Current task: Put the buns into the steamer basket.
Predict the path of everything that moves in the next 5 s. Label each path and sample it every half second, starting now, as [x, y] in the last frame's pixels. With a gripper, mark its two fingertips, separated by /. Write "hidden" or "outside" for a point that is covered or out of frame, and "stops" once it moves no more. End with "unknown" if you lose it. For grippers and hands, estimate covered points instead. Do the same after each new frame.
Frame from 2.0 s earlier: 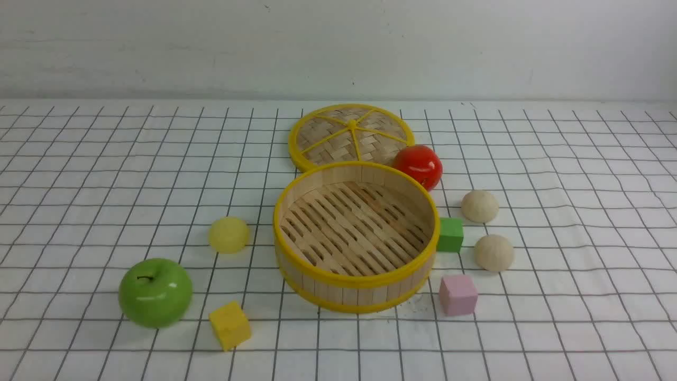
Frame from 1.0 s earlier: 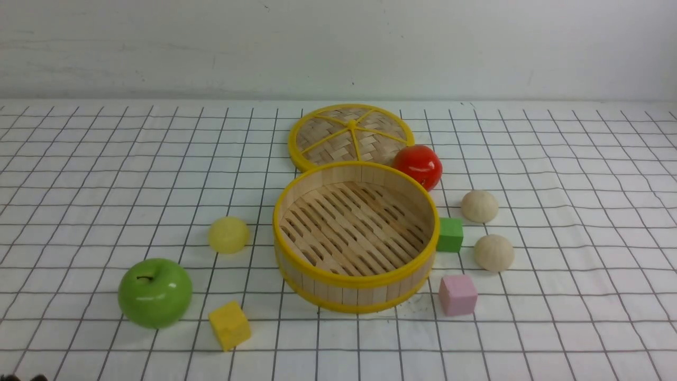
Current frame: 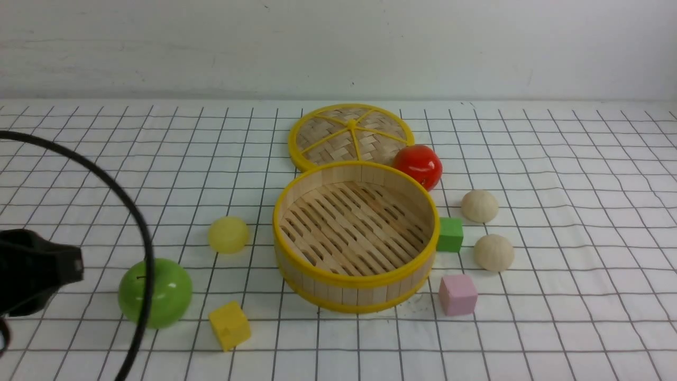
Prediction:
yellow bun: [228, 235] [228, 235] [228, 235] [230, 233] [244, 231] [275, 228] [305, 225] [323, 223] stops
robot's left gripper: [40, 264]/[70, 260] [160, 195]/[182, 195] [213, 220]/[233, 220] [223, 226]/[237, 227] [227, 190]/[227, 190] [316, 186]/[317, 186] [316, 196]/[341, 196] [149, 29]/[179, 29] outside outside outside

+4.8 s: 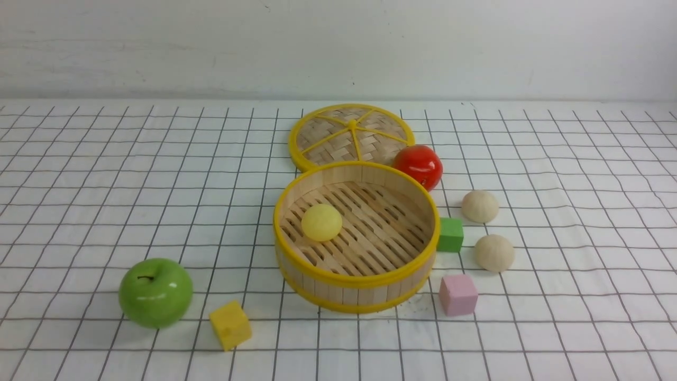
white bun: [494, 253] [494, 253] [494, 253] [494, 253] [494, 253] [494, 253] [494, 253] [494, 253] [493, 253] [491, 226] [463, 198]
robot's right gripper: outside outside outside outside outside outside [675, 170]/outside [486, 231]/[505, 228] [486, 241]/[505, 241] [500, 234]/[501, 234] [415, 181]/[416, 181]

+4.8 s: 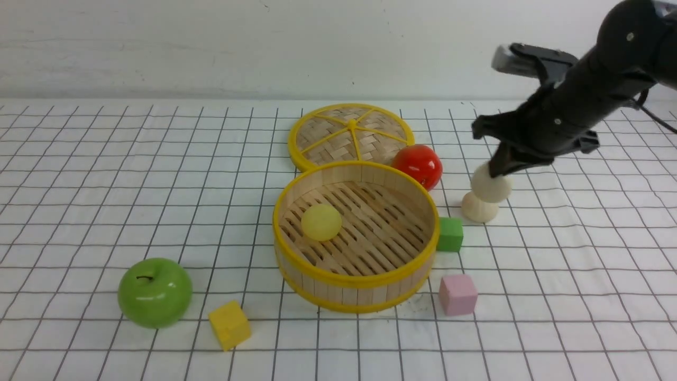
white bun: [491, 183] [421, 221] [364, 252] stops
white bun: [480, 206] [480, 206] [480, 206] [480, 206] [479, 206] [478, 205] [438, 195] [386, 205] [390, 208] stops
robot's right gripper: [491, 170]/[492, 170] [363, 234]/[365, 234] [375, 213]/[403, 213] [479, 176]/[505, 176] [473, 182]/[495, 183] [476, 197]/[478, 197] [437, 139]/[439, 139] [386, 193]/[390, 194] [414, 106]/[449, 106] [675, 69]/outside outside

